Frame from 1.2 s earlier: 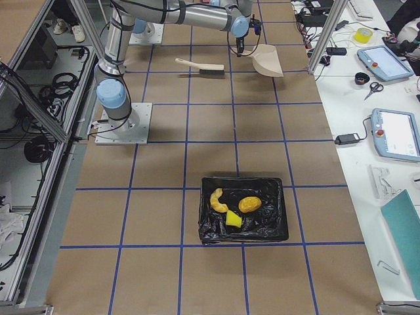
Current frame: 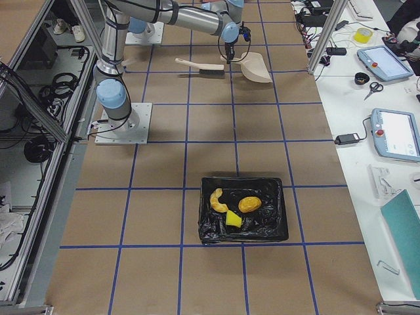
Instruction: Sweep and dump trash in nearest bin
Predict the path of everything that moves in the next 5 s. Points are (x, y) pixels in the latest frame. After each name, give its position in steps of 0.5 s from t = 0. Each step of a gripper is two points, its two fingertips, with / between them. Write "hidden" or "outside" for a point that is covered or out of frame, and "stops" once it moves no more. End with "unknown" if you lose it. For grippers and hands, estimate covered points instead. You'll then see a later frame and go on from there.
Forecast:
robot's right gripper: (227, 60)/(228, 64) (228, 61)/(229, 64) (228, 61)/(229, 64) (228, 61)/(229, 64) (228, 61)/(228, 65) (229, 56)/(230, 65) (234, 52)/(237, 62) (238, 49)/(240, 60) (236, 46)/(237, 58) (236, 49)/(236, 61) (234, 48)/(234, 61)

